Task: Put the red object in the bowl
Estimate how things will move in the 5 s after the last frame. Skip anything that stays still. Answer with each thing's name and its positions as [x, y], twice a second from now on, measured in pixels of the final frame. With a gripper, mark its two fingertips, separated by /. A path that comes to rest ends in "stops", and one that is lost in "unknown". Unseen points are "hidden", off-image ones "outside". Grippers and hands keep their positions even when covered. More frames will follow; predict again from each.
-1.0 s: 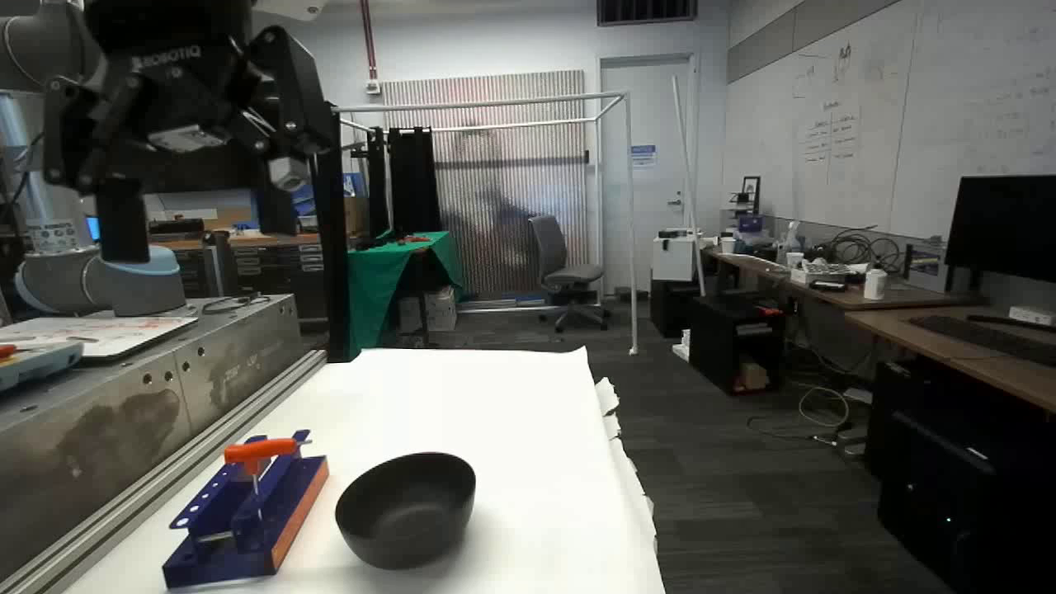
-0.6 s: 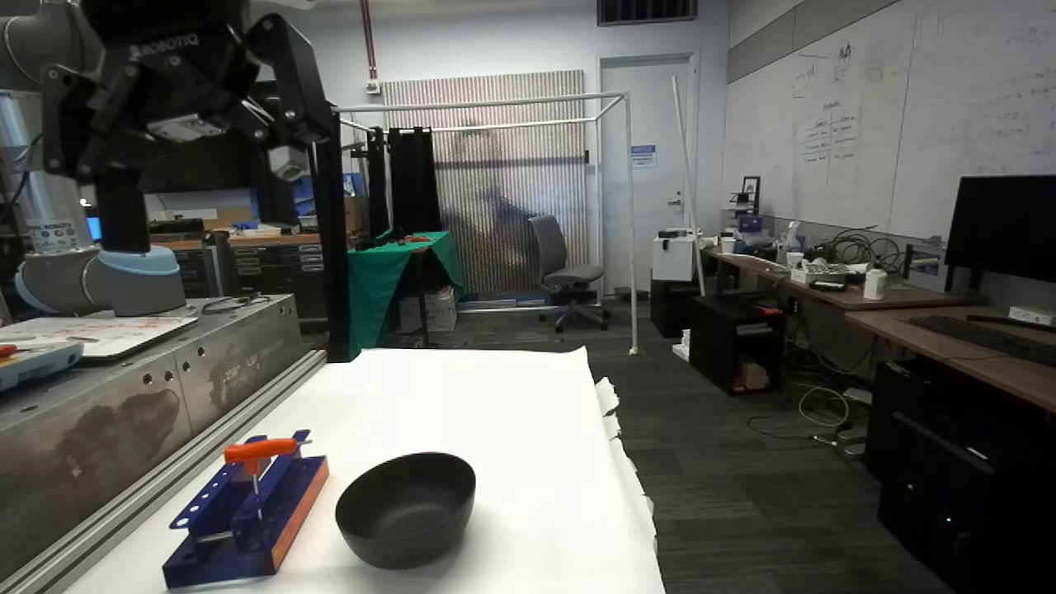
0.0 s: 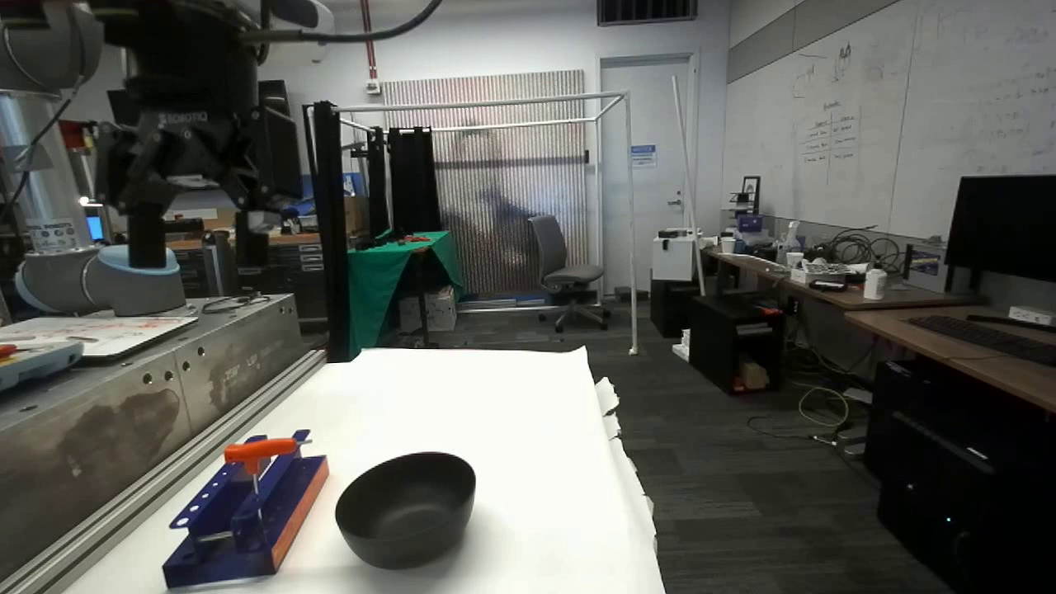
red T-handle hex key: [259, 464] [259, 464] [259, 464] [259, 464] [260, 464] [267, 430] [286, 369] [318, 393] [351, 416] [374, 440] [387, 464]
blue tool stand: [248, 513] [248, 513] [248, 513] [248, 513] [248, 514] [257, 512] [271, 503] stops
gripper: [254, 270]/[157, 271] [267, 338]/[225, 326] [280, 426]/[256, 408] [282, 462]/[265, 438] [259, 487]/[253, 473] [274, 458]/[271, 452] [283, 337]/[279, 333] [358, 334]/[353, 335] [374, 416]/[367, 417] [383, 438]/[366, 442] [379, 417]/[339, 422]

